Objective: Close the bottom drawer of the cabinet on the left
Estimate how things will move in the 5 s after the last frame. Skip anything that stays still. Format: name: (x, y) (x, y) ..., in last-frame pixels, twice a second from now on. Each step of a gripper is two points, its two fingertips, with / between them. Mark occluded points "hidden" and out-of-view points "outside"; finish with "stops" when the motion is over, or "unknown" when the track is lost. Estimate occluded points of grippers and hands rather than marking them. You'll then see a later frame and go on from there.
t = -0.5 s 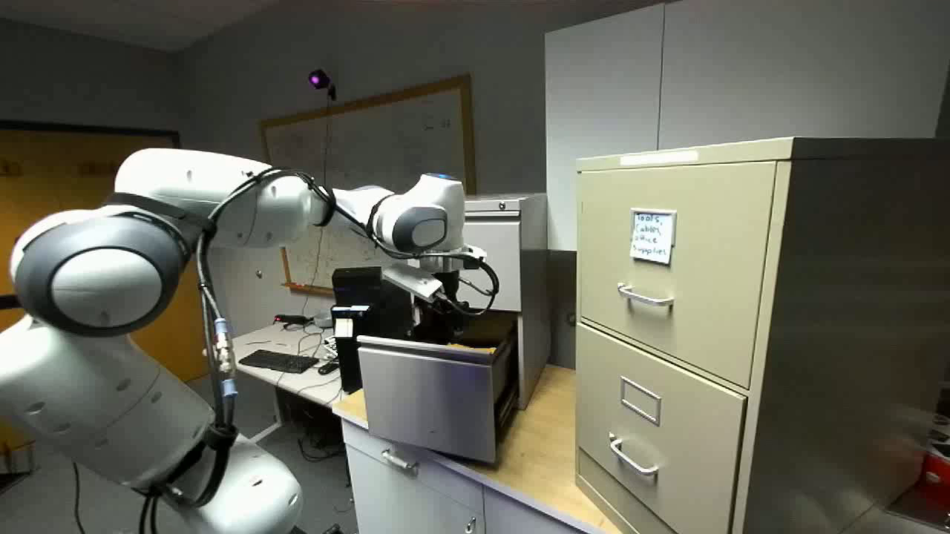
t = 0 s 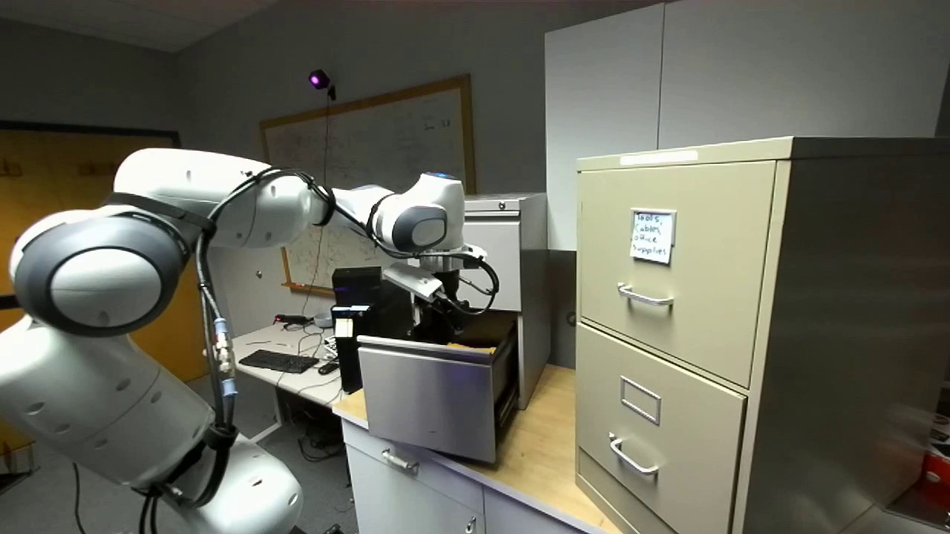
gripper: (455, 341)/(429, 325) (456, 344)/(430, 328) (465, 372)/(444, 357) (461, 391)/(454, 386) (455, 366)/(455, 366) (451, 348)/(451, 348) (448, 335)/(448, 335) (451, 329)/(450, 329) (486, 311)/(486, 311) (491, 336)/(491, 336) (468, 376)/(468, 376)

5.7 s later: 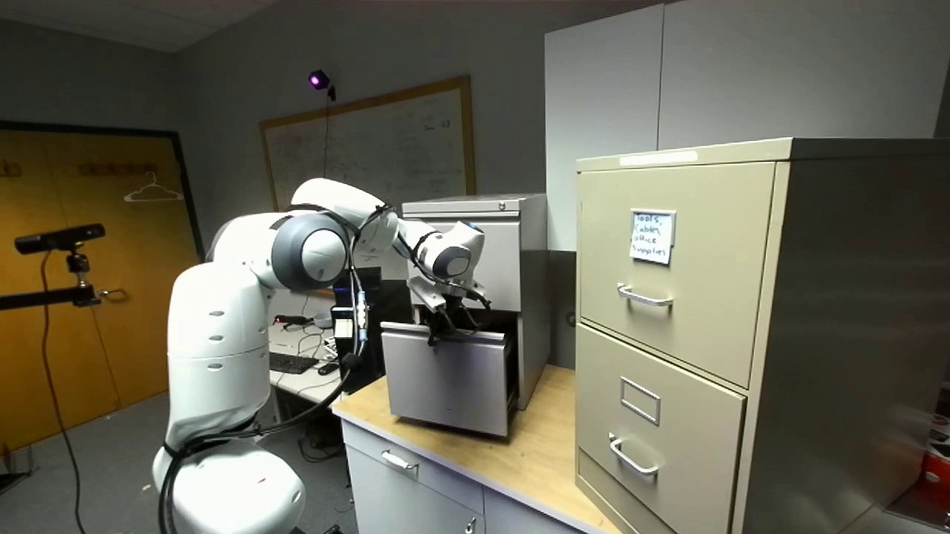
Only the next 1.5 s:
grey metal cabinet drawer: (451, 372) (456, 367) (464, 361) (468, 358)
gripper: (433, 345)/(433, 345) (434, 338)/(434, 338) (444, 323)/(444, 323) (448, 317)/(448, 317)

